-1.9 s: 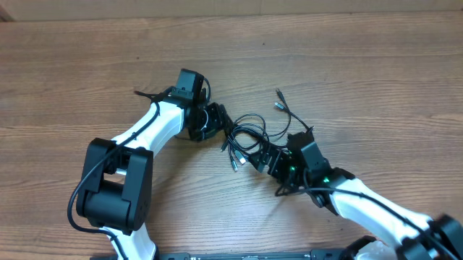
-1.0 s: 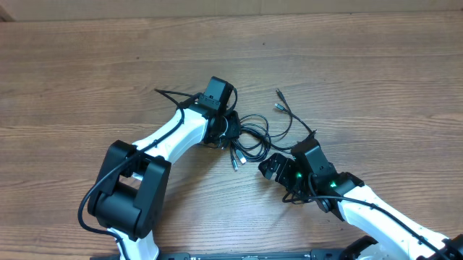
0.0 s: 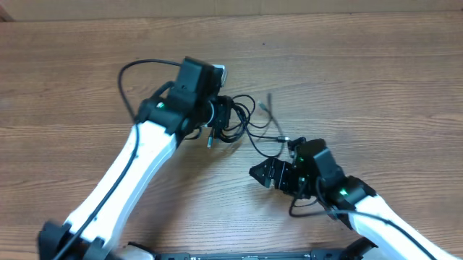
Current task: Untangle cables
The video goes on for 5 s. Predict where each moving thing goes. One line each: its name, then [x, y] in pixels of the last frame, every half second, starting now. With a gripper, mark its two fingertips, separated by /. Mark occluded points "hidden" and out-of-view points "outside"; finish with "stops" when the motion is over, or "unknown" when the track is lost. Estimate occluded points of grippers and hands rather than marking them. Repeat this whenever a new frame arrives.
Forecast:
short black cable with silver plugs: [241, 121] [242, 142] [239, 155] [244, 163] [244, 162] [247, 158] [255, 161] [263, 165] stops
black coiled cable with USB plug: [242, 123] [245, 145] [242, 158] [247, 167] [247, 167] [251, 163] [260, 167] [269, 173] stops
long black cable with black plugs: [250, 127] [249, 148] [245, 161] [251, 172] [250, 173] [255, 170] [264, 175] [273, 180] stops
robot's left gripper: [225, 110]/[225, 110] [234, 130]/[235, 130] [232, 144]/[232, 145] [241, 150]/[241, 150] [240, 145]/[240, 145] [199, 120]/[201, 120] [183, 118]/[190, 116] [196, 135]/[218, 128] [212, 134]/[240, 132] [224, 130]/[251, 135] [239, 137]/[264, 144]
robot's right gripper: [252, 172]/[274, 180] [255, 174]/[276, 162] [254, 169]/[278, 149] [251, 164]/[272, 143] [254, 160]/[254, 160] [266, 163]/[266, 163] [290, 164]/[295, 165] [278, 160]/[308, 170] stops

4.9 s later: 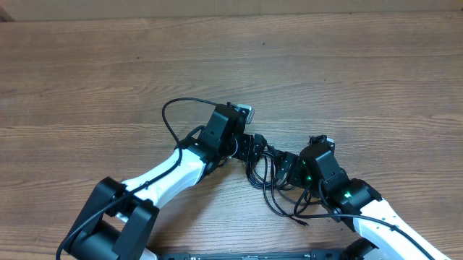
short black cable with silver plugs: [263, 165] [263, 165] [263, 165] [263, 165] [263, 165] [264, 165] [265, 165] [251, 143] [246, 140] [244, 143] [243, 143]
black coiled cable with USB plug: [269, 173] [269, 173] [269, 173] [269, 173] [269, 173] [270, 173] [271, 173] [259, 152] [255, 150] [253, 153] [250, 153]
long black cable with black plugs: [273, 180] [273, 180] [273, 180] [273, 180] [273, 180] [274, 180] [274, 179] [262, 158] [258, 155] [257, 158] [255, 157]
robot's left gripper: [239, 135]/[264, 143] [245, 146]/[264, 152] [249, 145]/[263, 150] [253, 147]/[259, 149] [252, 147]/[260, 150] [255, 149]/[262, 151] [260, 150]/[261, 150] [245, 129]/[245, 129] [227, 117]/[227, 117] [243, 129]/[243, 130] [249, 136]/[249, 136]
robot's right gripper: [278, 161]/[308, 171] [278, 161]/[308, 171] [278, 161]/[308, 171] [278, 161]/[308, 171] [278, 161]/[308, 171] [278, 161]/[308, 171] [278, 161]/[308, 171] [278, 160]/[308, 170] [266, 150]/[293, 159] [256, 147]/[277, 158] [258, 149]/[277, 158]

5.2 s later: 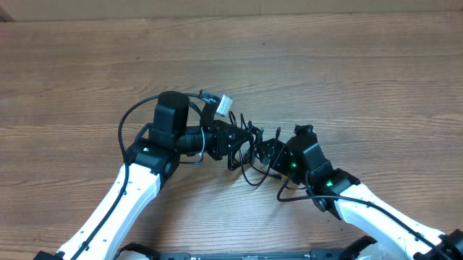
short black cable with silver plugs: [242, 143] [238, 146] [252, 143] [243, 135] [228, 127] [198, 121] [192, 136] [208, 133] [213, 121] [214, 123] [218, 120]
black coiled cable with USB plug: [250, 152] [247, 155] [259, 148] [261, 141] [260, 133] [250, 124] [221, 134] [224, 138] [229, 134] stops
long black cable with black plugs: [254, 156] [252, 158] [262, 150] [264, 144] [264, 136] [257, 126] [229, 137] [232, 139] [235, 137] stops
robot's left gripper: [249, 136]/[249, 136] [245, 136]/[245, 136] [258, 145]/[258, 145] [229, 126]/[229, 126] [209, 123]/[209, 123] [162, 111]/[162, 111] [172, 121]/[172, 120] [196, 126]/[202, 124] [204, 107]/[204, 107] [210, 111]/[210, 111] [224, 110]/[224, 110]
robot's right gripper: [260, 146]/[282, 157] [255, 142]/[281, 148] [260, 138]/[288, 145] [288, 140]/[316, 154] [290, 144]/[317, 159] [305, 147]/[332, 167] [284, 142]/[310, 158] [263, 153]/[288, 163] [248, 158]/[269, 165] [236, 148]/[252, 140] [222, 142]/[246, 132]

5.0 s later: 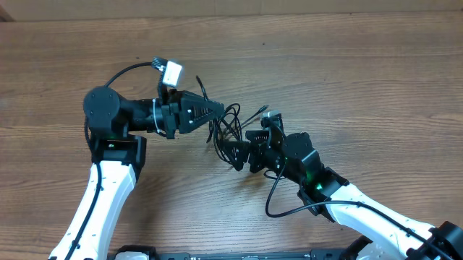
short black cable with silver plugs: [218, 120] [213, 124] [207, 115] [201, 102] [169, 91] [120, 80] [126, 86] [146, 97] [166, 108] stops
black coiled cable with USB plug: [231, 136] [224, 148] [222, 150] [220, 150] [220, 148] [220, 144] [220, 144] [220, 145] [220, 146] [217, 144] [215, 142]
long black cable with black plugs: [237, 140] [231, 152] [230, 154] [229, 154] [229, 152] [229, 150] [228, 150] [228, 151] [228, 152] [226, 150] [224, 149]
robot's left gripper: [224, 110]/[224, 110] [229, 120]/[229, 120] [220, 103]/[220, 103] [210, 73]/[210, 73] [135, 11]/[135, 11] [67, 3]/[67, 3] [125, 44]/[126, 43] [154, 63]/[154, 63] [164, 65]/[165, 65] stops
robot's right gripper: [222, 142]/[246, 132] [231, 129]/[255, 129] [234, 144]/[259, 148] [221, 152]/[243, 155] [228, 147]/[247, 155] [230, 140]/[250, 153] [228, 144]/[248, 152] [230, 136]/[244, 141] [234, 138]/[248, 143] [230, 133]/[242, 139] [233, 130]/[240, 135]

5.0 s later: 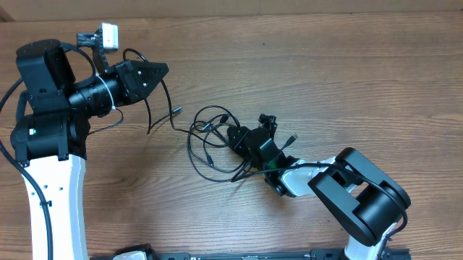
short black cable with silver plugs: [166, 109] [171, 114] [171, 113] [171, 113] [170, 113] [140, 96] [110, 79] [104, 77] [129, 106] [116, 110] [130, 119]
black coiled cable with USB plug: [215, 142] [215, 136] [222, 144] [232, 151] [242, 157] [232, 156] [222, 154] [211, 154] [204, 154] stops
long black cable with black plugs: [224, 149] [224, 144] [229, 149] [238, 156] [247, 162] [237, 162] [227, 161] [217, 161] [211, 161] stops
robot's left gripper: [165, 68]/[166, 68] [172, 73]/[172, 73] [171, 72]/[171, 72] [164, 71]/[164, 71] [163, 76]/[163, 76] [156, 38]/[158, 39] outside outside [91, 16]/[91, 16] [101, 35]/[101, 34] [110, 55]/[110, 54]
robot's right gripper: [233, 130]/[240, 135] [238, 130]/[238, 130] [252, 143]/[252, 143] [271, 154]/[271, 154] [291, 151]/[295, 156] [270, 144]/[300, 160] [275, 151]/[307, 164] [265, 152]/[295, 164] [224, 159]/[251, 147] [208, 165]/[232, 146] [205, 159]/[227, 140]

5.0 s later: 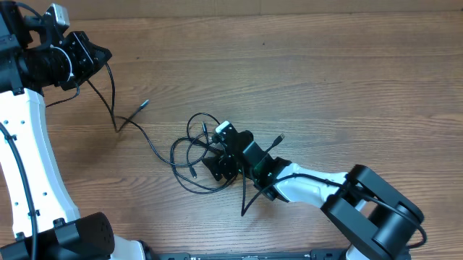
short black cable with silver plugs: [130, 119] [123, 118] [123, 120] [143, 115] [167, 110] [151, 115] [108, 128] [107, 136] [110, 139] stops
black coiled cable with USB plug: [204, 154] [204, 154] [200, 150] [228, 136] [262, 119] [284, 112] [297, 111] [300, 110] [300, 110] [297, 122] [296, 127]
long black cable with black plugs: [211, 161] [211, 161] [208, 157] [236, 143] [271, 125] [293, 120] [308, 123] [310, 123] [310, 123] [309, 129] [308, 132]
robot's left gripper: [110, 55]/[110, 54] [110, 55]/[110, 55] [111, 58]/[111, 58] [139, 70]/[140, 70] [158, 87]/[159, 87] [121, 77]/[121, 77] [34, 106]/[34, 106] [67, 131]/[67, 131] [84, 159]/[94, 138] [91, 163]/[108, 131] [64, 133]/[84, 98]
robot's right gripper: [205, 159]/[227, 140] [208, 158]/[223, 146] [213, 146]/[213, 146] [236, 107]/[236, 107] [276, 108]/[276, 108] [323, 118]/[323, 118] [328, 120]/[328, 120] [327, 123]/[330, 124] [314, 114]/[345, 125] [312, 108]/[344, 120] [313, 112]/[345, 124]

